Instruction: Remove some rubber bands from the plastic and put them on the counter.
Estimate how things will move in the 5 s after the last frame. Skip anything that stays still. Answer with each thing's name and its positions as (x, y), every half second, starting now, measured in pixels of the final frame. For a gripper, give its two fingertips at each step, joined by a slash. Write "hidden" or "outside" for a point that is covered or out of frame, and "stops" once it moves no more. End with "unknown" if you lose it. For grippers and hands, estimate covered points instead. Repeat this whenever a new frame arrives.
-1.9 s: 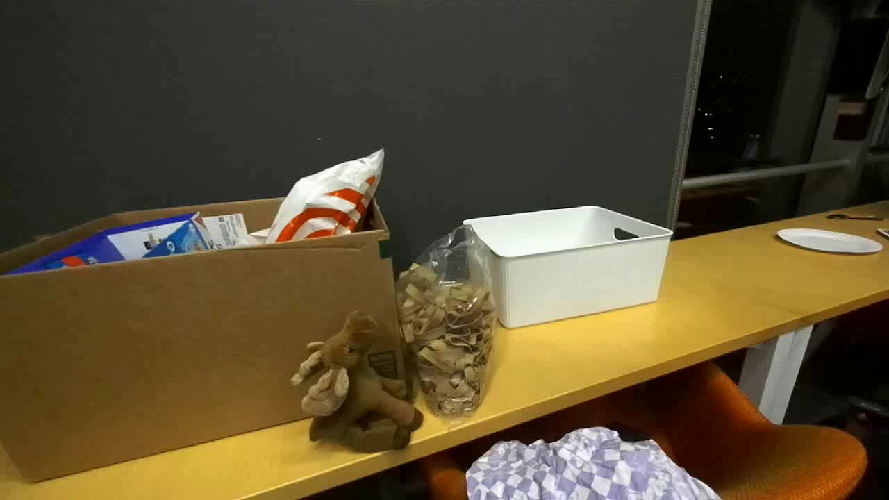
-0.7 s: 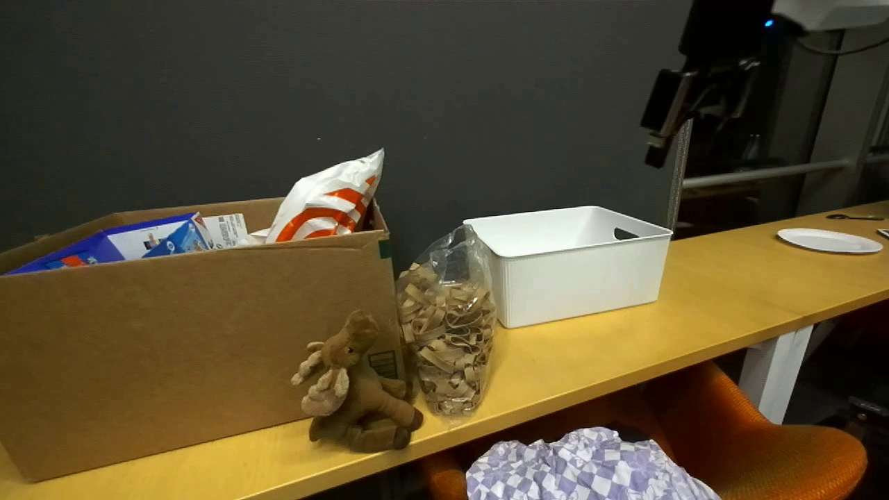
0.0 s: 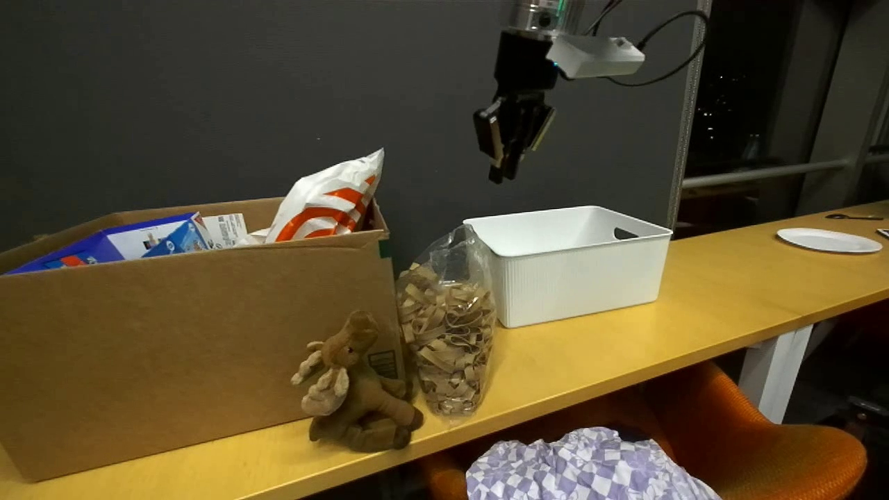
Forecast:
bunch of tan rubber bands: (450, 306) (450, 306) (450, 306) (450, 306) (450, 306) (450, 306) (451, 311) (452, 320) (454, 326) (456, 330) (454, 322)
bunch of tan rubber bands: (443, 318) (443, 318) (443, 318) (443, 318) (443, 318) (443, 318) (444, 322) (445, 329) stops
gripper: (509, 176)/(497, 180) (450, 211)/(450, 211) (424, 239)/(424, 239) (453, 249)/(452, 249) (455, 282)/(455, 283) (447, 289)/(447, 289) (458, 305)/(450, 311) (467, 315)/(444, 336) (471, 319)/(451, 338) (466, 329)/(462, 333) (460, 317)/(457, 320)

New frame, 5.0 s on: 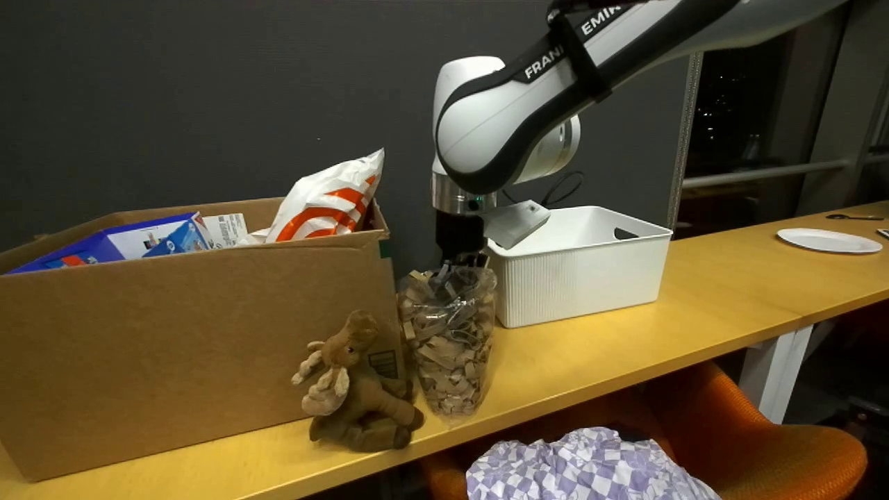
bunch of tan rubber bands: (454, 322) (449, 293) (452, 263) (460, 232) (467, 201) (495, 229) (526, 266) (555, 302) (552, 331) (551, 351) (551, 351)
gripper: (460, 317)/(457, 320) (450, 290)/(447, 292) (436, 258)/(433, 260) (445, 236)/(441, 237) (460, 204)/(456, 205) (518, 183)/(515, 184) (561, 238)/(557, 239) (556, 307)/(553, 308) (554, 325)/(545, 329) (553, 314)/(525, 326) (549, 296)/(514, 310)

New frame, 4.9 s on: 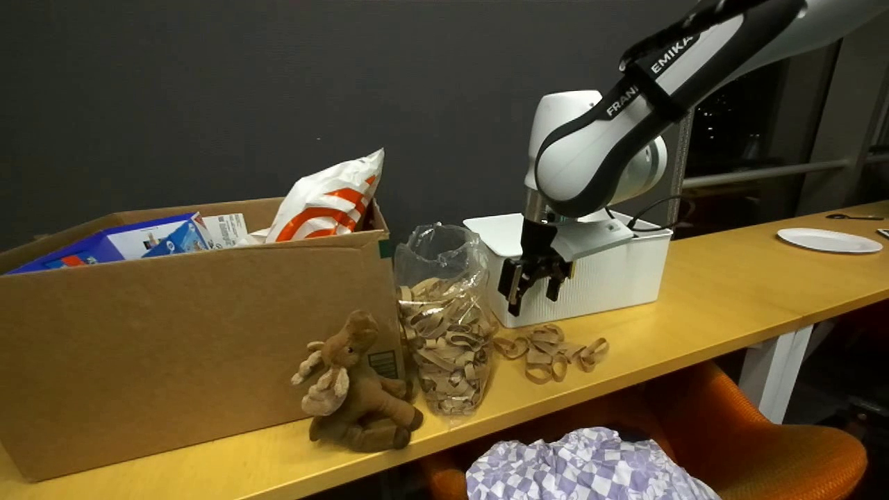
gripper: (550, 299)/(515, 313) (550, 278)/(512, 291) (562, 219)/(518, 227) (546, 187)/(502, 192) (498, 210)/(479, 215) (455, 226)/(454, 226) (435, 246)/(435, 246) (433, 283)/(432, 283) (442, 304)/(433, 310) (463, 307)/(436, 327) (469, 315)/(441, 335)

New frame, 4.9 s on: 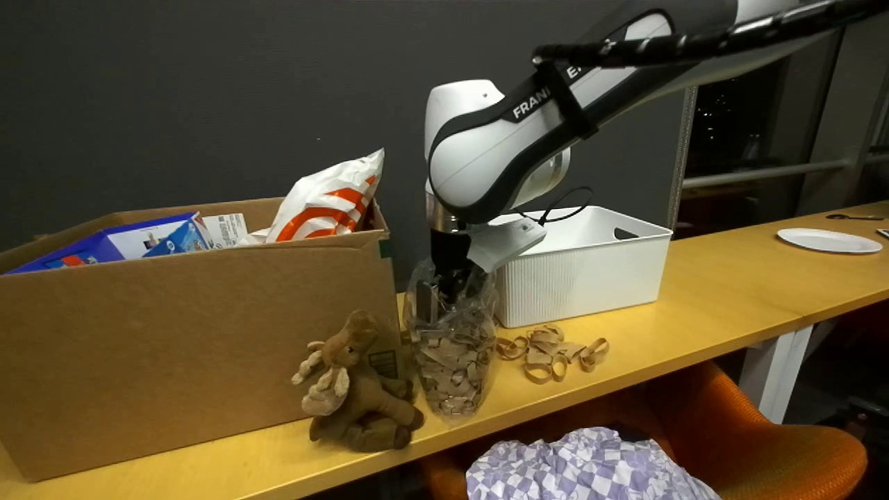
bunch of tan rubber bands: (447, 335) (449, 335) (446, 317) (443, 296) (443, 250) (475, 207) (521, 195) (581, 234) (561, 308) (537, 334) (536, 345)
gripper: (470, 313)/(439, 335) (461, 323)/(449, 332) (455, 321)/(452, 323) (447, 296)/(443, 298) (447, 248)/(443, 250) (469, 204)/(464, 206) (526, 183)/(521, 184) (585, 239)/(581, 240) (565, 308)/(562, 309) (538, 320)/(528, 324) (541, 302)/(511, 316)

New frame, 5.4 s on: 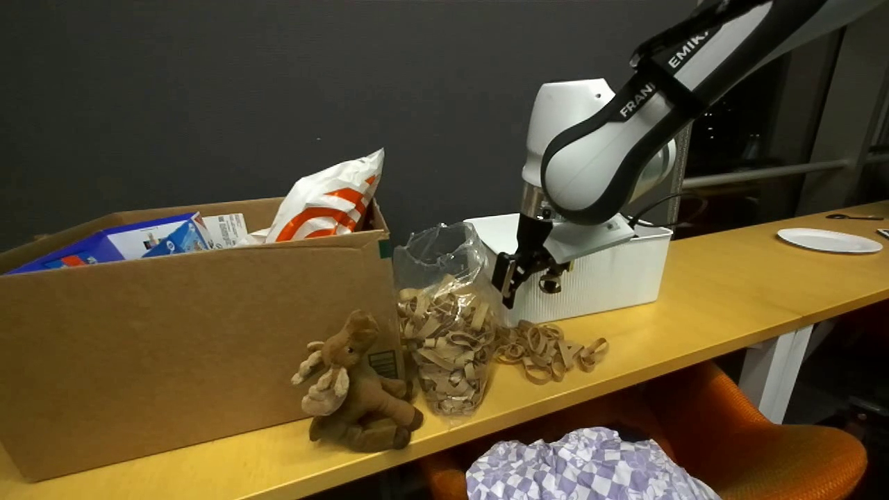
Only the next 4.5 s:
gripper: (547, 290)/(509, 305) (556, 295)/(518, 307) (554, 300)/(539, 305) (563, 298)/(553, 301) (587, 288)/(552, 299) (604, 284)/(560, 298) (647, 273)/(608, 304) (649, 248)/(620, 286) (626, 249)/(596, 285) (582, 243)/(546, 272)

